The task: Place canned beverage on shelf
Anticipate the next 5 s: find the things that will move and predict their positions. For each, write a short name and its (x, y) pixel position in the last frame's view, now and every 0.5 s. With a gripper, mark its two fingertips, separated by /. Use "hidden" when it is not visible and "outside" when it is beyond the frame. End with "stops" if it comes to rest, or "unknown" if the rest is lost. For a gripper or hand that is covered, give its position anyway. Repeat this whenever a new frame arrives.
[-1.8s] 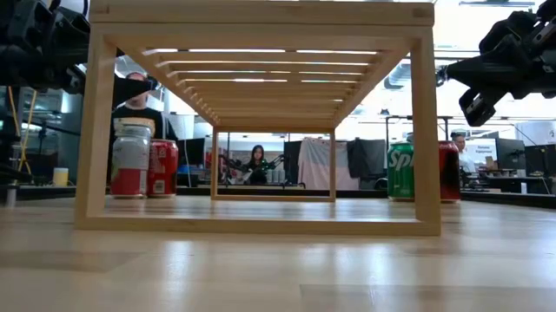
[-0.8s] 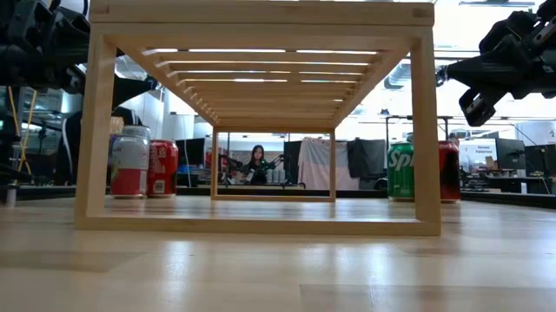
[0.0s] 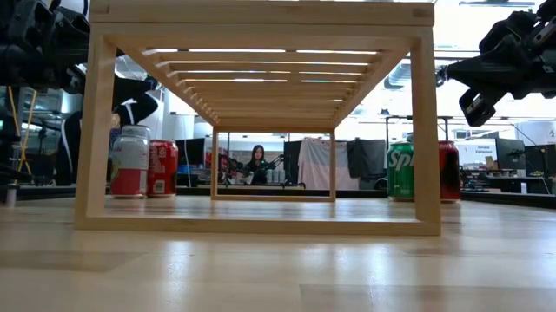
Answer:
right gripper: (446, 69)/(446, 73) (446, 69)/(446, 73) (446, 69)/(446, 73) (446, 69)/(446, 73) (446, 69)/(446, 73) (446, 69)/(446, 73) (446, 69)/(446, 73) (445, 49)/(445, 52) (437, 12)/(440, 18) (413, 45)/(430, 54) (400, 98)/(436, 99)

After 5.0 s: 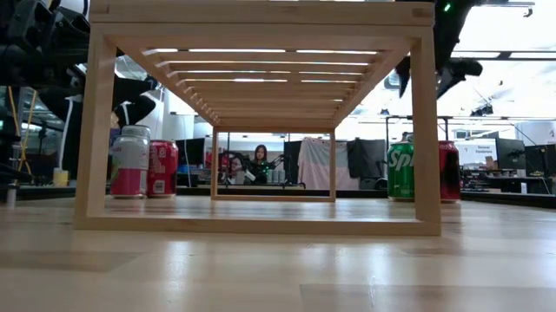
right gripper: (400, 98)/(436, 99) (405, 128)/(439, 127) (401, 143)/(435, 141) (407, 147)/(436, 146) (412, 146)/(437, 144) outside outside outside outside outside outside

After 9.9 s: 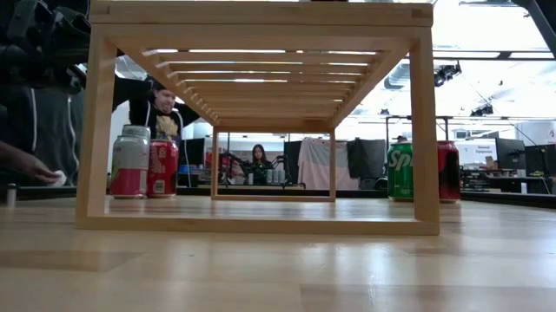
left gripper: (151, 85)/(151, 88) (151, 85)/(151, 88) (151, 85)/(151, 88) (151, 85)/(151, 88) (151, 85)/(151, 88) (151, 83)/(151, 85) (151, 70)/(150, 72) (152, 50)/(148, 53) (155, 44)/(143, 47) (162, 63)/(136, 60) (154, 91)/(120, 82)

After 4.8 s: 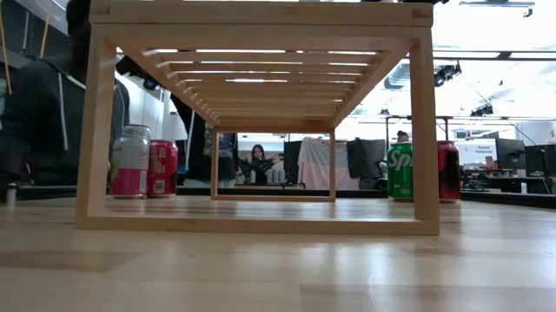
slim silver can: (135, 160) (135, 160) (135, 160) (135, 160) (135, 160) (134, 156) (142, 122) hidden hidden hidden hidden
left gripper: (165, 85)/(130, 75) (146, 101)/(111, 94) (158, 117)/(116, 112) (154, 131)/(116, 129) (152, 136)/(117, 135) (149, 135)/(117, 135) (150, 99)/(121, 104) outside outside outside outside

